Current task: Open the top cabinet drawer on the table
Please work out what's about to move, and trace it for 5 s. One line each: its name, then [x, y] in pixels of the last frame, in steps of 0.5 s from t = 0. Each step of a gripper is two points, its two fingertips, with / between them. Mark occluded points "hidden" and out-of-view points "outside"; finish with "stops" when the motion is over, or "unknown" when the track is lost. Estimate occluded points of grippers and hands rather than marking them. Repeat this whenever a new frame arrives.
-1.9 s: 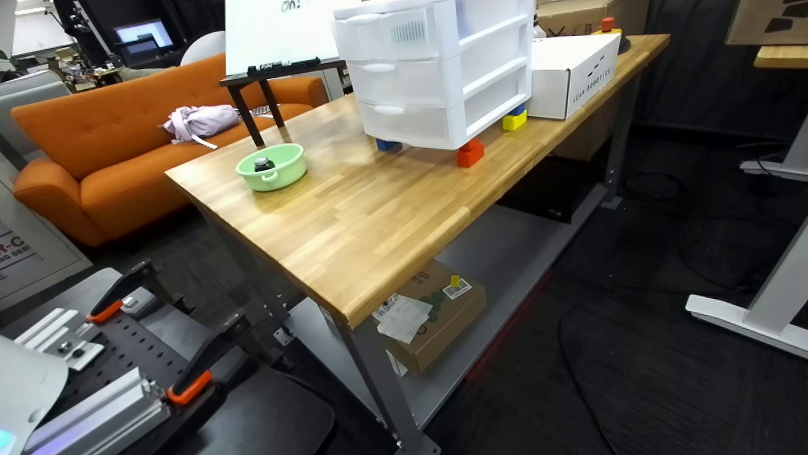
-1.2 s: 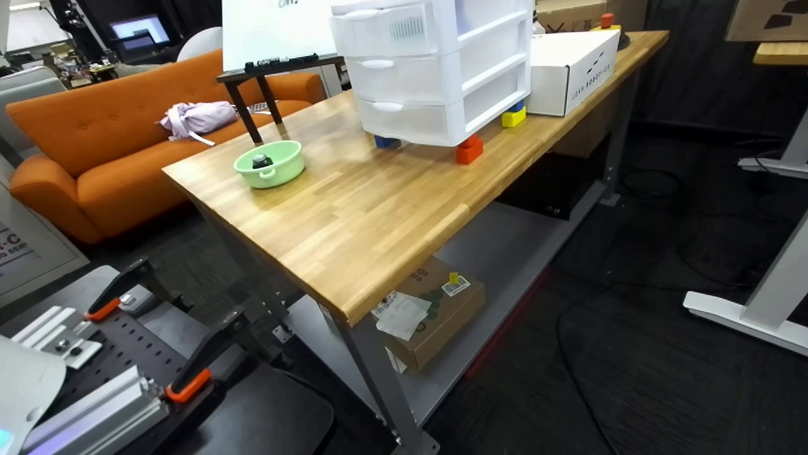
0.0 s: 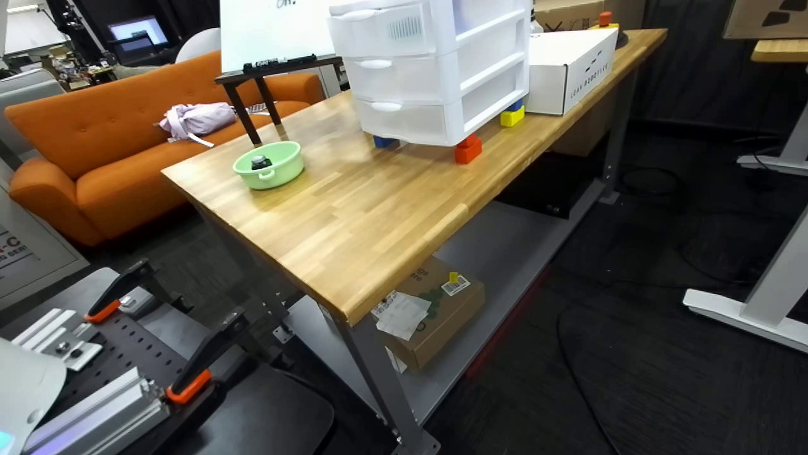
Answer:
black robot gripper: outside outside outside [311, 20]/[303, 13] [316, 28]/[307, 19] [321, 36]/[312, 27] [326, 43]/[316, 33] [326, 47]/[317, 36] [329, 49]/[341, 11] [332, 48]/[358, 3] [347, 35]/[366, 4]

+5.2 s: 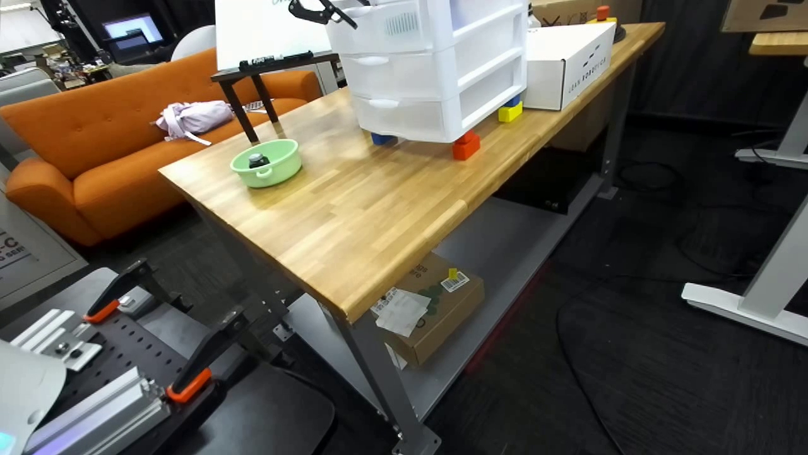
translucent white plastic drawer: [427, 15] [428, 14] [428, 14] [408, 21] [388, 29] [372, 35] [363, 38] [354, 40] [348, 42] [342, 43] [328, 45]
red toy block: [466, 147] [466, 147] [466, 147] [458, 151] [451, 155] [445, 158] [442, 159] [440, 160] [438, 161] [435, 162] [431, 164]
blue and yellow block stack: [510, 110] [510, 110] [510, 110] [510, 114] [511, 118] [511, 120] [511, 121] stops
black robot gripper: [356, 27]/[369, 4] [358, 23]/[371, 3] [357, 23]/[370, 3] [333, 29]/[345, 10] [308, 36]/[320, 18] [288, 41]/[300, 24] [278, 44]/[290, 27] [269, 47]/[280, 31] [262, 49]/[273, 33] [255, 49]/[266, 33] [241, 51]/[252, 34]

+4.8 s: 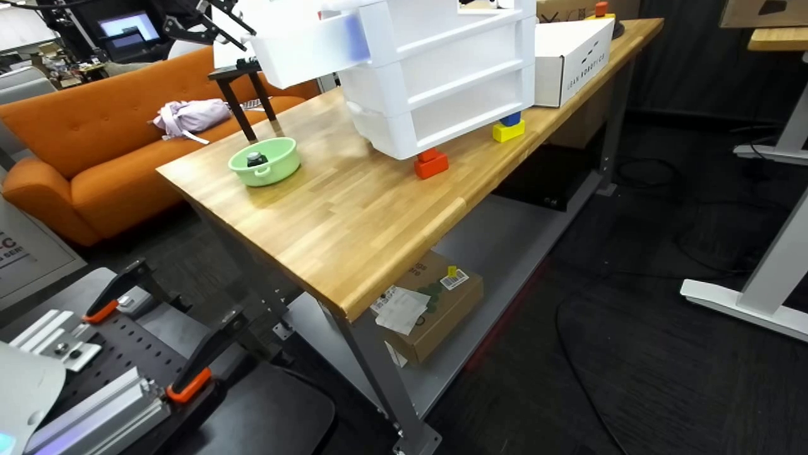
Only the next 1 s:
black robot gripper: [245, 49]/[255, 34] [235, 54]/[248, 32] [218, 61]/[245, 18]

